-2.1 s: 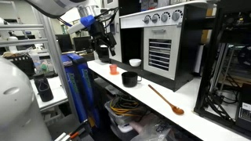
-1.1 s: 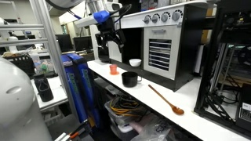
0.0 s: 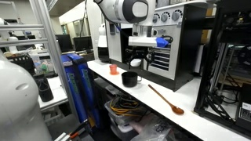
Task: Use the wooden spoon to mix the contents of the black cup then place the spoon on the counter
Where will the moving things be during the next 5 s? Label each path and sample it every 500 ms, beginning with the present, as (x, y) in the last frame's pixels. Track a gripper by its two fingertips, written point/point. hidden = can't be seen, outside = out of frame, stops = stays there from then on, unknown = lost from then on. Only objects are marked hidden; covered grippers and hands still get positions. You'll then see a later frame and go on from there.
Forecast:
gripper: (147, 69)/(131, 69) (144, 68)/(129, 68) (145, 71)/(131, 72) (154, 79)/(140, 81) (159, 86)/(146, 88) (161, 85)/(149, 88) (162, 85)/(151, 89) (162, 86)/(151, 91) (162, 87)/(152, 92) (162, 89)/(151, 93) (161, 91)/(151, 95)

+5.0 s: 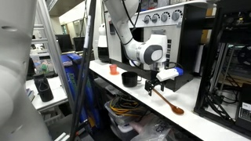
wooden spoon: (168, 102) (168, 102) (168, 102) (168, 102) (168, 102) (167, 102) (165, 102) (161, 101) (159, 101) stops
gripper: (161, 91)/(151, 95) (162, 93)/(151, 97) (164, 94)/(152, 99) (165, 96)/(153, 100) (167, 99)/(155, 103) (166, 100)/(154, 103) (162, 99)/(150, 101) (159, 98)/(147, 101) (155, 97)/(143, 99) (153, 93)/(142, 96) (151, 92)/(140, 96)

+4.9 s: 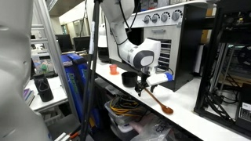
wooden spoon: (158, 101) (158, 101) (158, 101) (158, 101) (158, 101) (158, 101) (158, 101) (158, 101) (159, 101) (160, 98) (162, 88)
gripper: (151, 92)/(140, 96) (151, 92)/(140, 96) (155, 92)/(144, 97) (156, 92)/(145, 97) (156, 92)/(145, 97) (156, 92)/(145, 97) (156, 93)/(145, 97) (156, 93)/(147, 97) (153, 94)/(149, 95) (154, 93)/(152, 94) (156, 83)/(154, 83)

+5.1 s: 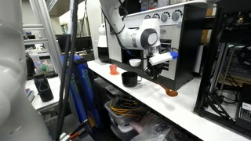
wooden spoon: (162, 85) (156, 78) (147, 69) (133, 58) (125, 54) (123, 53) (123, 52) (123, 51) (121, 47) (121, 42) (124, 43)
gripper: (156, 80)/(154, 81) (152, 74)/(150, 75) (145, 65)/(143, 65) (132, 52)/(130, 52) (123, 45)/(121, 45) (124, 42)/(122, 41) (123, 42)/(121, 42) (123, 42)/(121, 42) (122, 36)/(120, 36) (120, 29)/(118, 29) (122, 33)/(120, 33)

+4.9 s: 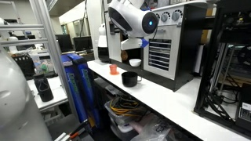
wooden spoon: (124, 43) (124, 46) (124, 49) (125, 51) (126, 50) (126, 51) (126, 51) (126, 51) (126, 51) (126, 52) (126, 56)
gripper: (122, 32)/(120, 32) (123, 37)/(121, 38) (122, 43)/(120, 44) (123, 42)/(121, 42) (123, 42)/(121, 42) (123, 42)/(121, 42) (123, 42)/(121, 42) (123, 42)/(121, 42) (123, 42)/(121, 42) (123, 42)/(121, 43) (124, 48)/(122, 48)

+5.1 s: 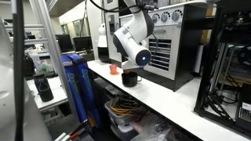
wooden spoon: (125, 57) (128, 54) (129, 58) (128, 63) (127, 66) (127, 67) hidden hidden hidden hidden hidden
gripper: (125, 49)/(123, 49) (127, 45)/(125, 45) (129, 50)/(127, 50) (128, 54)/(127, 54) (127, 58)/(126, 58) (127, 60)/(125, 60) (124, 61)/(122, 61) (125, 60)/(123, 60) (125, 60)/(123, 61) (122, 62)/(120, 63) (123, 61)/(121, 62)

